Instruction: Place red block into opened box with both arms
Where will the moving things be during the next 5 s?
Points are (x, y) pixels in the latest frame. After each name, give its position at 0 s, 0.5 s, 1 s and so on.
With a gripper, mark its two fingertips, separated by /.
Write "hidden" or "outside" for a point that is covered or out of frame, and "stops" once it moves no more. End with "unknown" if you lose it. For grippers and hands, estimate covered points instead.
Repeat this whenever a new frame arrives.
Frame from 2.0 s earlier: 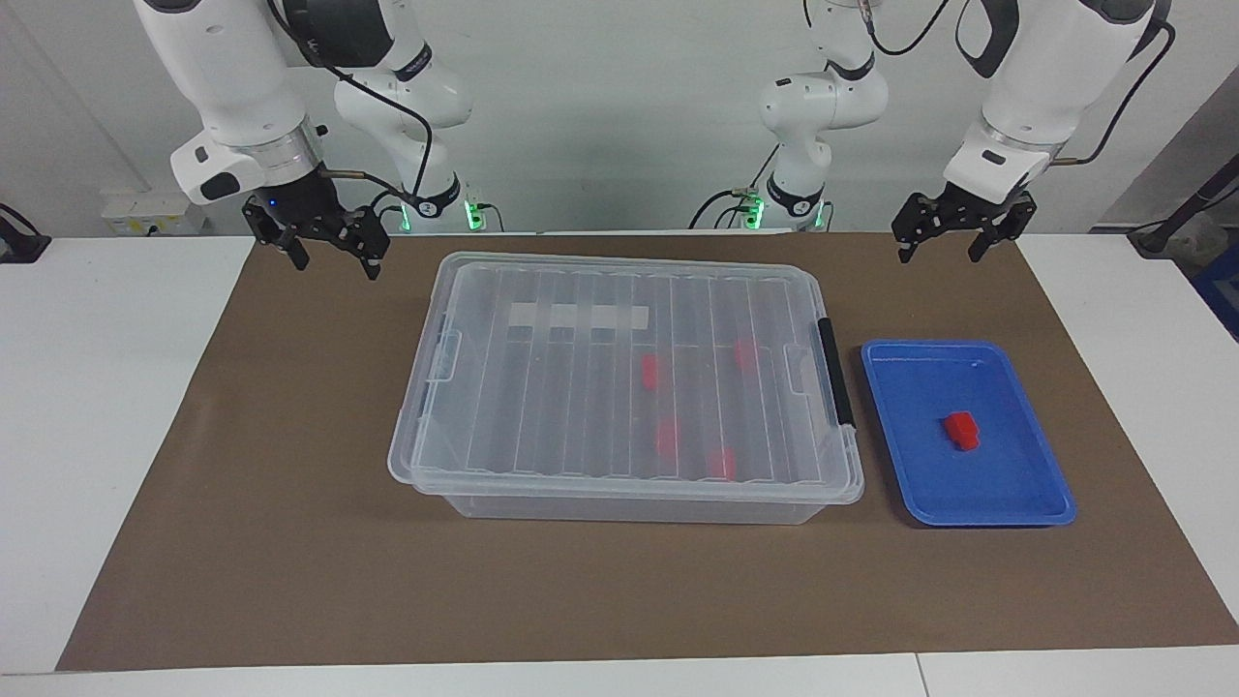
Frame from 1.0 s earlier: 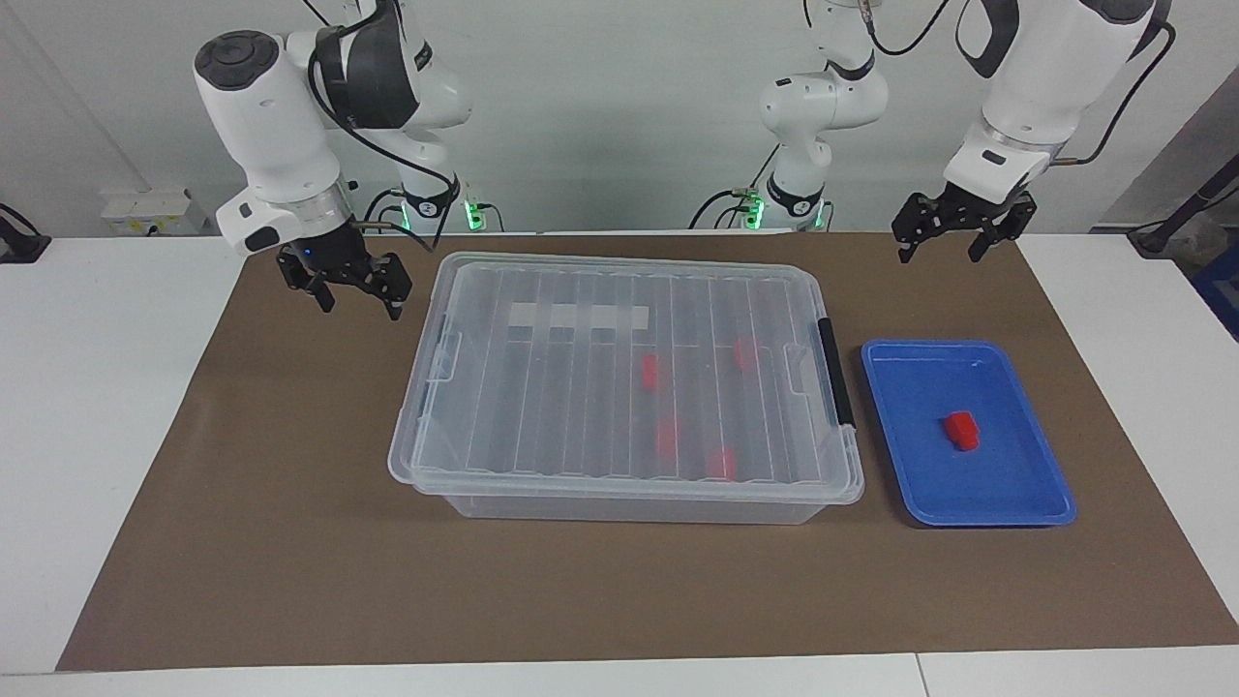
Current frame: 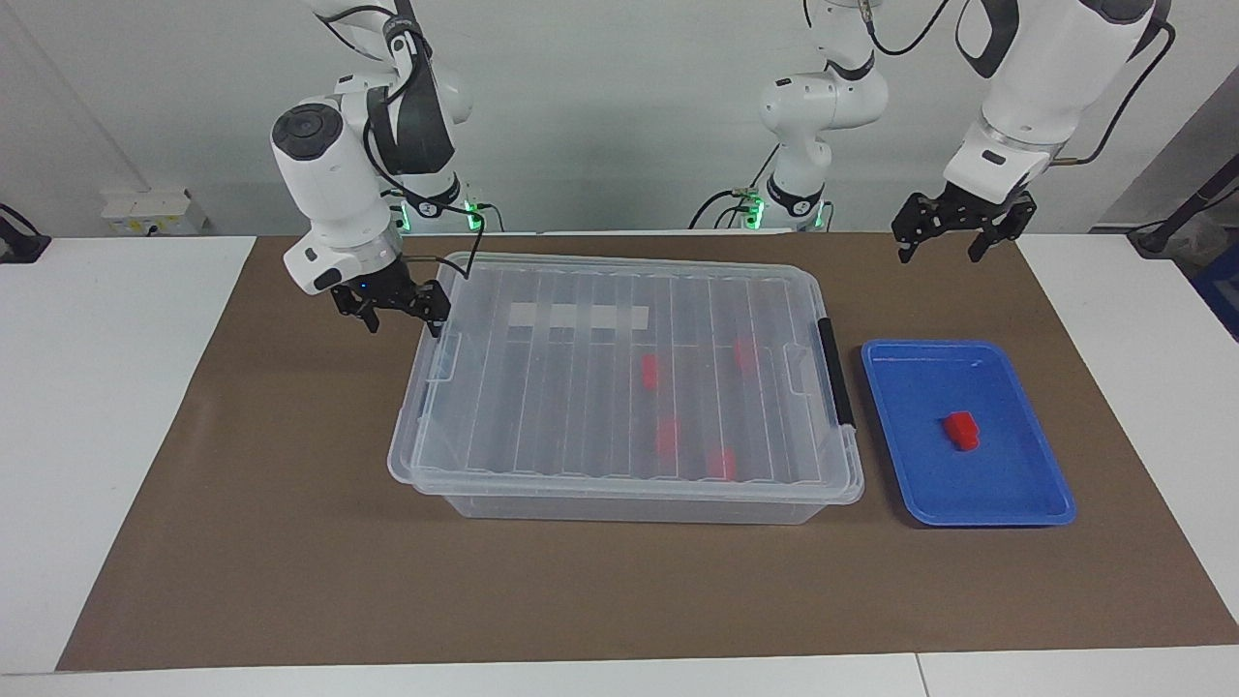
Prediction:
clear plastic box lid: (625, 370) (591, 368) (537, 366) (489, 364) (468, 364) stops
red block: (960, 430) (960, 430) (960, 430) (960, 430) (960, 430) (960, 430) (960, 430) (960, 430) (959, 432) (955, 422) (938, 374)
robot's left gripper: (908, 257)/(973, 256) (908, 257)/(973, 256) (908, 257)/(973, 256) (922, 263)/(987, 261) (966, 343)/(1028, 341) (930, 403)/(985, 404) (936, 421)/(990, 423) (934, 426)/(987, 428) (942, 434)/(972, 435) (941, 428)/(960, 428) (938, 370)/(953, 368)
robot's right gripper: (378, 328)/(434, 333) (341, 328)/(397, 332) (298, 329)/(354, 332) (246, 329)/(305, 331) (224, 325)/(284, 327) (200, 305)/(266, 308) (252, 268)/(320, 279) (282, 252)/(348, 265) (277, 252)/(342, 266) (271, 258)/(335, 273) (273, 260)/(337, 275)

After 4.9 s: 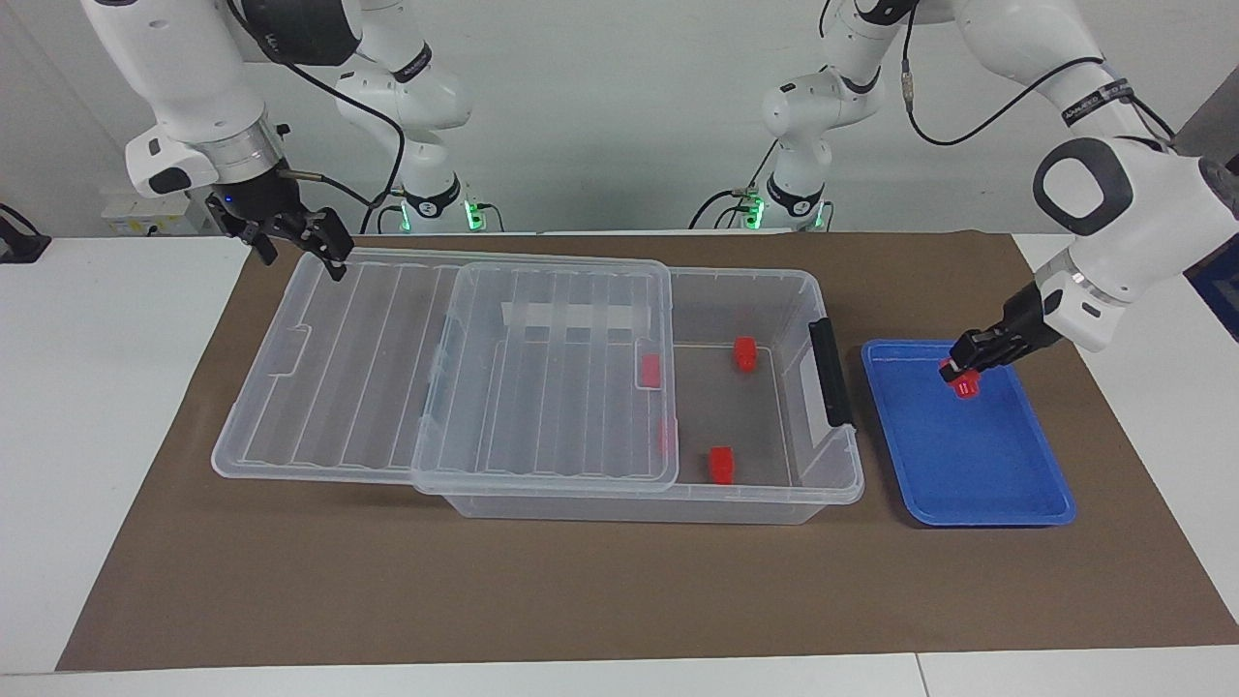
clear plastic box lid: (467, 364) (467, 364) (467, 364) (467, 364) (467, 364) (467, 364) (467, 364) (487, 364) (546, 366) (587, 368) (611, 368)
red block: (960, 378) (820, 356) (773, 368) (745, 381) (735, 397) stops
robot's left gripper: (948, 378)/(963, 376) (806, 355)/(821, 348) (724, 367)/(743, 362) (730, 388)/(748, 383) (722, 404)/(739, 401) (715, 407)/(744, 401) (726, 393)/(774, 377) (771, 327)/(828, 311) (928, 264)/(994, 261) stops
robot's right gripper: (273, 259)/(337, 275) (274, 261)/(339, 273) (274, 261)/(340, 273) (253, 276)/(314, 289) (232, 315)/(242, 318) (227, 337)/(227, 337) (240, 341)/(240, 341) (273, 347)/(274, 347) (341, 351)/(341, 351) (380, 348)/(381, 348) (411, 339)/(411, 339)

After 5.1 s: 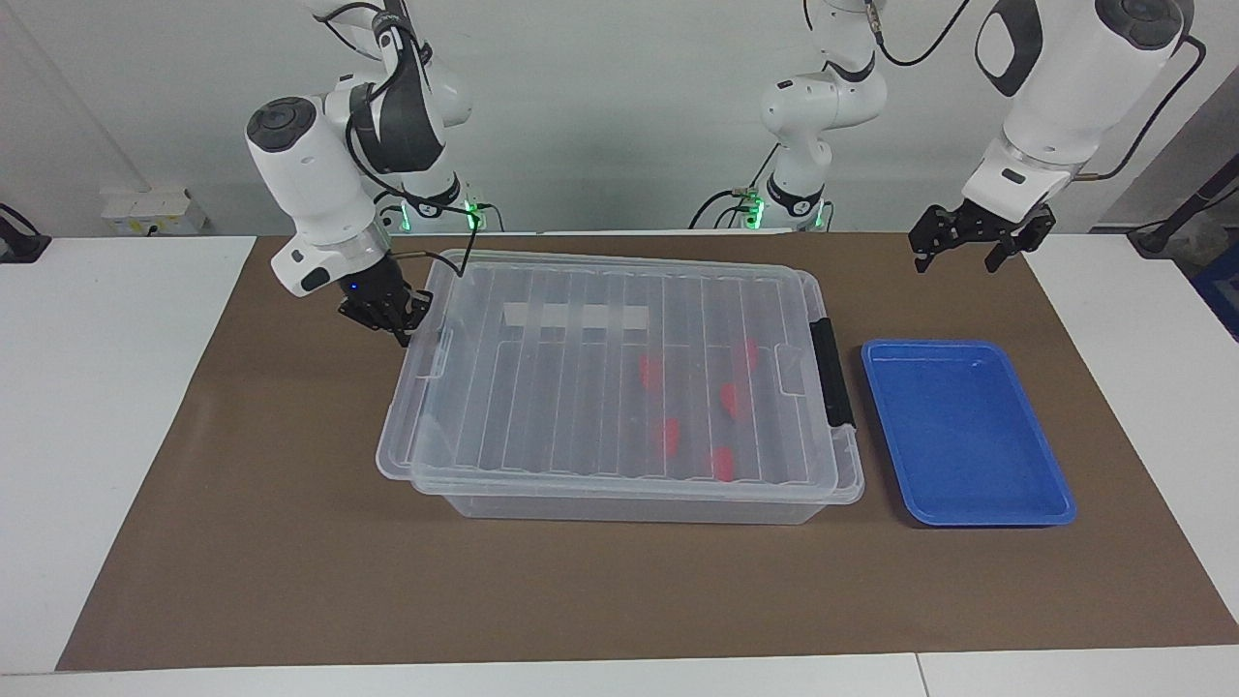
clear plastic box lid: (614, 368) (621, 370) (624, 370) (631, 371) stops
robot's right gripper: (412, 338)/(413, 338) (415, 338)/(415, 338) (419, 337)/(420, 337) (425, 336)/(425, 336) (427, 335)/(427, 335) (391, 331)/(414, 330) (325, 294)/(385, 304) (283, 267)/(345, 280) (265, 251)/(329, 268) stops

